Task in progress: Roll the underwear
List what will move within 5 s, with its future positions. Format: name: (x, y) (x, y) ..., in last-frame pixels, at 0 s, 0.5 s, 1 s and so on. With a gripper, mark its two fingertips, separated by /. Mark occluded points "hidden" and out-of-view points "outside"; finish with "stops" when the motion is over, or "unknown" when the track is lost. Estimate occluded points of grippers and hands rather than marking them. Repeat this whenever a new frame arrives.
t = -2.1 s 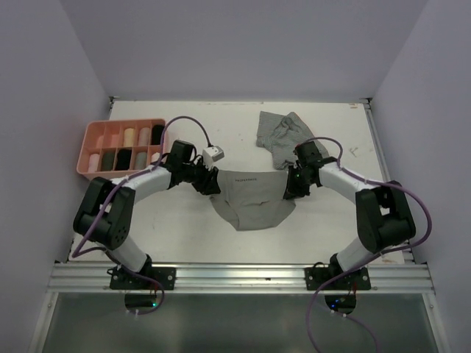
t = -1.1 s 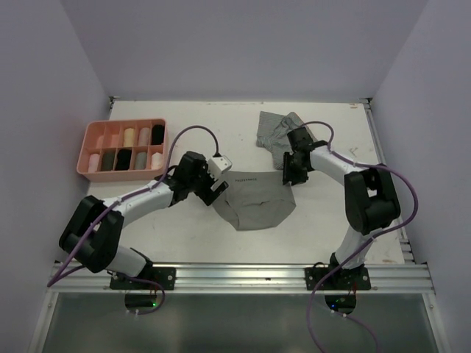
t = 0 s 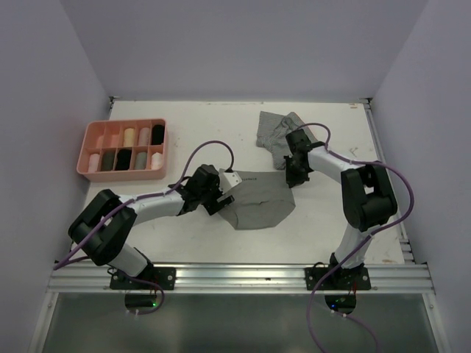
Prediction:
plain gray underwear: (252, 199) (252, 199) (255, 197) (255, 197) (252, 200) (251, 200) (251, 200) (248, 198) (236, 193) stops
robot's left gripper: (206, 183)/(218, 203) (206, 183)/(218, 203) (205, 183)/(217, 203) (204, 184)/(216, 204) (204, 186)/(217, 206) (204, 167)/(217, 177) (208, 177)/(215, 181) (217, 178)/(217, 178) (201, 163)/(210, 169) (194, 166)/(204, 173) (187, 174)/(204, 188)
robot's right gripper: (291, 185)/(291, 185) (277, 181)/(277, 181) (285, 184)/(285, 184) (288, 184)/(288, 184) (285, 180)/(286, 181) (287, 181)/(293, 182) (289, 178)/(294, 179) (292, 179)/(293, 179) (292, 179)/(292, 179) (274, 176)/(275, 176) (267, 173)/(269, 173)

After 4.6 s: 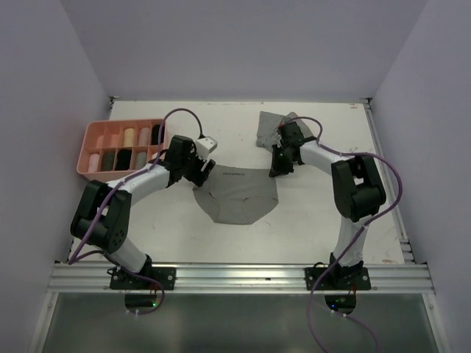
robot's left gripper: (192, 167)/(206, 178) (187, 174)/(203, 189) (184, 177)/(200, 193) (184, 178)/(200, 194) (184, 178)/(200, 194) (184, 178)/(200, 194) (189, 165)/(205, 177) (190, 170)/(202, 177) (190, 158)/(208, 171) (207, 182)/(217, 194) (199, 184)/(210, 192)
robot's right gripper: (271, 175)/(273, 175) (268, 173)/(268, 173) (269, 173)/(269, 173) (269, 175)/(271, 175) (273, 174)/(273, 174) (275, 172)/(279, 172) (275, 173)/(277, 174) (281, 177)/(281, 177) (279, 174)/(281, 174) (264, 172)/(264, 172) (274, 184)/(274, 184)

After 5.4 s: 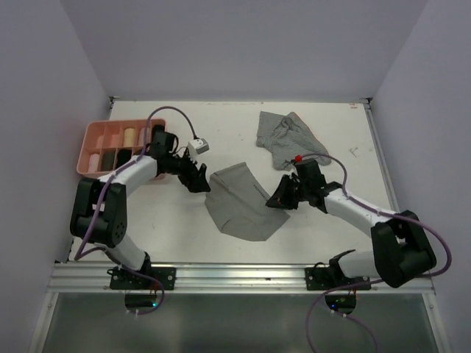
robot's left gripper: (201, 176)/(210, 189) (207, 195)/(216, 208) (211, 174)/(220, 189) (206, 195)/(213, 209) (213, 182)/(220, 194) (211, 178)/(217, 194) (226, 149)/(232, 161) (235, 158)/(241, 170) (239, 160)/(243, 171) (242, 169)/(242, 169) (241, 150)/(241, 150)
robot's right gripper: (267, 203)/(268, 204) (272, 208)/(272, 208) (257, 222)/(258, 223) (240, 191)/(243, 191) (256, 194)/(258, 194) (256, 180)/(260, 180) (267, 171)/(272, 170) (265, 176)/(270, 174) (265, 176)/(269, 175) (267, 176)/(267, 176) (264, 162)/(264, 162)

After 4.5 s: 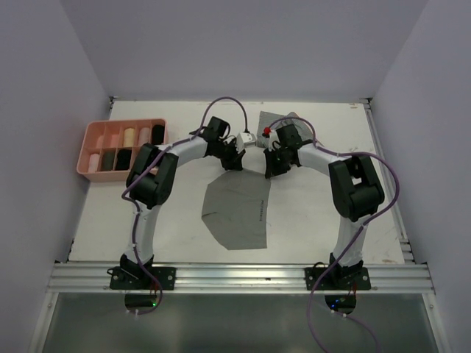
plain gray underwear: (237, 210) (237, 198) (236, 193) (237, 198) (237, 202) (239, 206) stops
robot's left gripper: (242, 169)/(242, 169) (241, 151)/(241, 151) (232, 157)/(232, 157) (224, 182)/(224, 182) (223, 189)/(223, 189) (220, 203)/(220, 203) (222, 211)/(222, 211) (224, 219)/(224, 222) (221, 187)/(225, 198) (194, 168)/(207, 184) (186, 169)/(198, 188)
robot's right gripper: (267, 176)/(267, 176) (264, 161)/(264, 161) (263, 162)/(263, 162) (258, 182)/(258, 182) (259, 188)/(259, 188) (259, 197)/(259, 197) (260, 206)/(260, 206) (264, 209)/(266, 207) (263, 205)/(266, 205) (263, 215)/(266, 216) (259, 236)/(262, 237)

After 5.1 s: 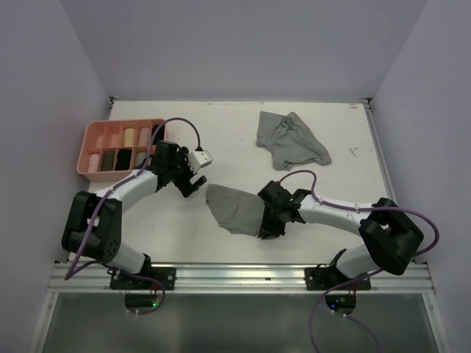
robot's left gripper: (186, 169)/(197, 188) (191, 176)/(202, 194) (195, 181)/(206, 198) stops

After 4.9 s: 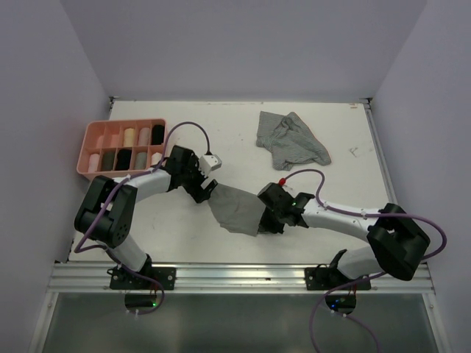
robot's right gripper: (260, 229)/(260, 229) (253, 228)/(259, 230) (251, 231)/(255, 233) (250, 231)/(255, 233) (252, 234)/(252, 234) (257, 231)/(257, 231) (260, 230)/(263, 231) (253, 232)/(260, 236) (251, 234)/(254, 235) (256, 234)/(256, 234) (263, 231)/(263, 231)

